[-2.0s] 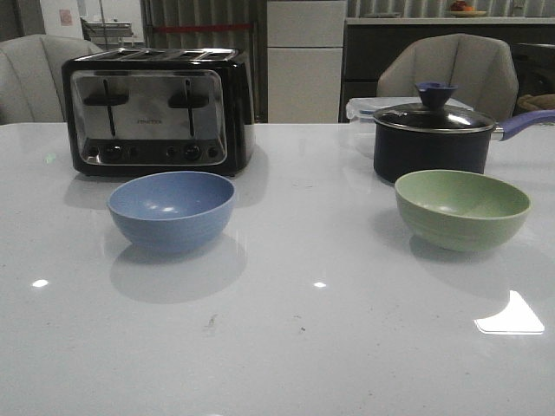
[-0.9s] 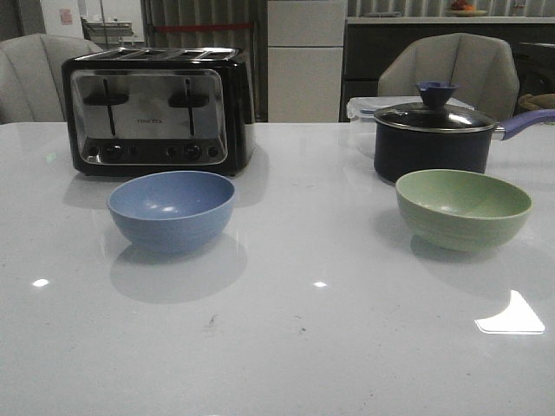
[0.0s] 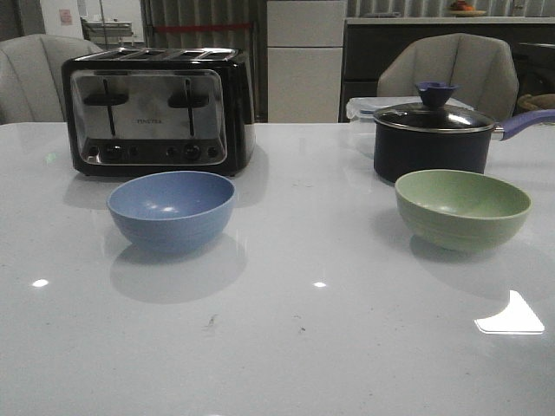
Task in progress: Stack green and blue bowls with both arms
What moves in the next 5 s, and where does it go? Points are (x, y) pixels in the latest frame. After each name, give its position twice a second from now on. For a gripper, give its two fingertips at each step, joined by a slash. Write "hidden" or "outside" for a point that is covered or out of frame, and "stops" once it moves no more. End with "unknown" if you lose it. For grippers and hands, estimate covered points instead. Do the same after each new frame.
green bowl: (463, 211) (463, 211) (463, 211) (463, 211) (461, 210) (454, 210) (433, 210) (351, 243) (280, 271) stops
robot's right gripper: outside outside outside outside (494, 198)/(545, 204) (489, 217)/(519, 220) (481, 192)/(498, 193) (347, 232)/(362, 230) (316, 258)/(345, 253) (331, 139)/(365, 133) (515, 117)/(551, 106)

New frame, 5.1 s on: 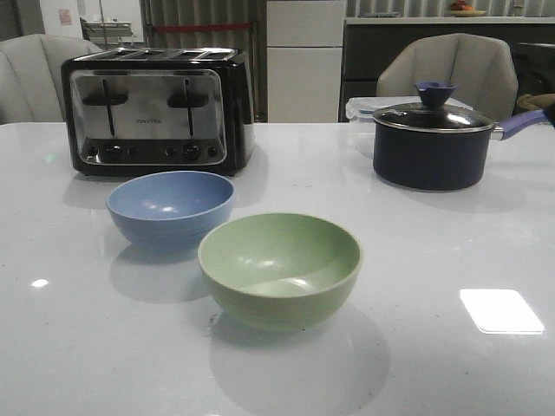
blue bowl: (172, 211) (172, 211) (172, 211) (172, 211) (169, 211) (168, 159) (233, 151) (280, 211) (283, 244) stops
robot's left gripper: outside outside outside/(35, 144) (82, 184)/(129, 186) (113, 210)/(141, 211) (111, 172)/(123, 172) (183, 124)/(195, 125) (228, 196)/(239, 199) (228, 222)/(255, 227) (147, 86)/(181, 95) outside

